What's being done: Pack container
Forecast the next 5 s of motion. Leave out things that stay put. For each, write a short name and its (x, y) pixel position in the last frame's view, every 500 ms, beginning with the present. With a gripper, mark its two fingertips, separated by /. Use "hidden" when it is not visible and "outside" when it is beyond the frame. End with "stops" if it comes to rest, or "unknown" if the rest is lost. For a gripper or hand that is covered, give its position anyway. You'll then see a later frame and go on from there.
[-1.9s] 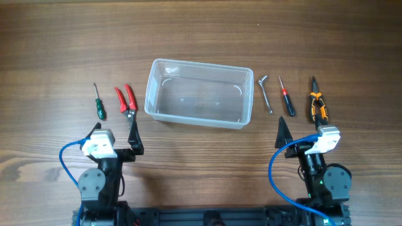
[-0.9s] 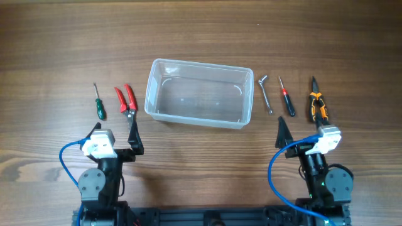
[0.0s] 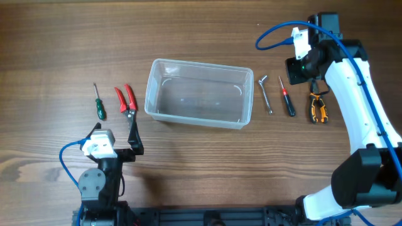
red and black screwdriver: (287, 97) (287, 97) (287, 97) (285, 63) (228, 67) (197, 102) (193, 102) stops
robot's right gripper: (290, 75)/(302, 72) (279, 108)/(290, 106) (287, 107)/(293, 106) (288, 84)/(292, 84) (203, 76)/(205, 73) (202, 108)/(204, 105) (197, 104)/(201, 100) (267, 59)/(278, 56) (266, 100)/(271, 99) (262, 95)/(270, 96) (268, 93)/(278, 96)

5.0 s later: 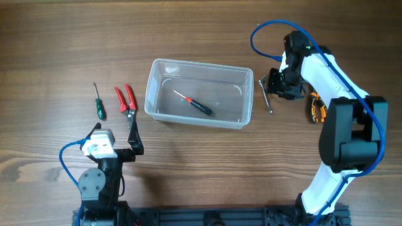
silver socket wrench: (266, 95) (267, 95) hidden hidden hidden hidden hidden (200, 99) stops
orange and black pliers: (318, 101) (318, 101) (318, 101) (318, 101) (318, 101) (318, 101) (318, 101) (318, 101) (318, 101) (318, 101) (266, 85)
robot's right gripper: (268, 93)/(278, 96) (268, 102)/(269, 102) (268, 104)/(269, 104) (276, 59)/(276, 59) (212, 89)/(212, 89) (210, 109)/(213, 100) (246, 57)/(262, 49) (308, 98)/(322, 99) (310, 105)/(323, 106) (304, 107)/(314, 108) (307, 93)/(309, 93)

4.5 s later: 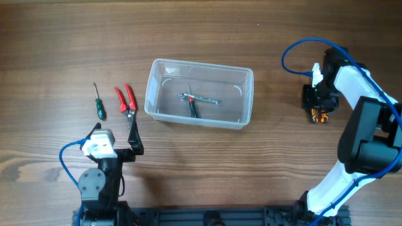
silver socket wrench: (200, 99) (200, 99) (200, 99) (200, 95) (200, 91) stops
orange and black pliers: (318, 101) (266, 85) (214, 69) (202, 77) (200, 90) (200, 95) stops
robot's left gripper: (100, 123)/(134, 122) (100, 123)/(134, 122) (100, 123)/(134, 122) (100, 123)/(134, 122) (100, 123)/(134, 122) (100, 123)/(134, 122) (100, 123)/(134, 122) (100, 123)/(134, 122) (99, 125)/(133, 123) (101, 84)/(135, 81) (99, 100)/(126, 91)
robot's right gripper: (304, 107)/(314, 108) (307, 93)/(309, 93) (222, 69)/(223, 67) (200, 100)/(200, 98) (197, 114)/(209, 92) (213, 53)/(244, 34) (328, 24)/(367, 31) stops

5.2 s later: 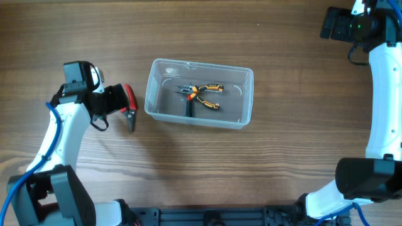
red-handled snips: (128, 107) (128, 107) (128, 107) (128, 107) (129, 108) (129, 90) (141, 50) (200, 100) (206, 112) stops
robot's left gripper: (103, 109)/(127, 99) (102, 101)/(123, 92) (113, 101)/(123, 97) (119, 106)/(129, 103) (120, 103)/(125, 101) (118, 87)/(118, 87) (150, 36)/(150, 36) (205, 93)/(205, 94) (209, 104)/(210, 111) (196, 56)/(205, 68) (90, 80)/(104, 78)

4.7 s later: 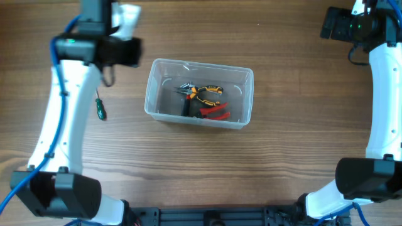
green screwdriver: (99, 102) (99, 102) (99, 102) (99, 102) (98, 103) (88, 65) hidden hidden (198, 104) stops
robot's left gripper: (122, 52)/(136, 55) (95, 99)/(109, 95) (85, 114)/(97, 108) (95, 113)/(105, 108) (100, 109)/(101, 109) (84, 67)/(85, 66) (177, 78)/(177, 79) (190, 95)/(190, 96) (190, 103)/(194, 110) (181, 68)/(198, 89) (100, 42)/(136, 41)

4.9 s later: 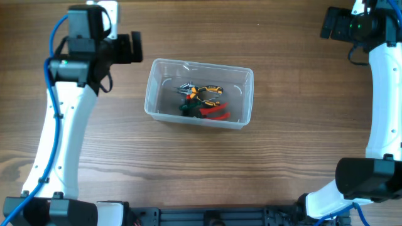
robot's left gripper: (102, 40)/(138, 40) (100, 45)/(136, 43) (101, 45)/(136, 44) (101, 45)/(136, 44) (101, 46)/(136, 44) (101, 45)/(136, 44) (101, 45)/(136, 44) (101, 45)/(136, 44) (101, 45)/(136, 44) (98, 45)/(134, 43) (11, 98)/(72, 93)
robot's right gripper: (328, 25)/(367, 31) (328, 24)/(367, 31) (360, 20)/outside (395, 80)/outside (318, 94)/(360, 93) (298, 108)/(329, 110) (292, 113)/(322, 114) (284, 118)/(318, 113) stops

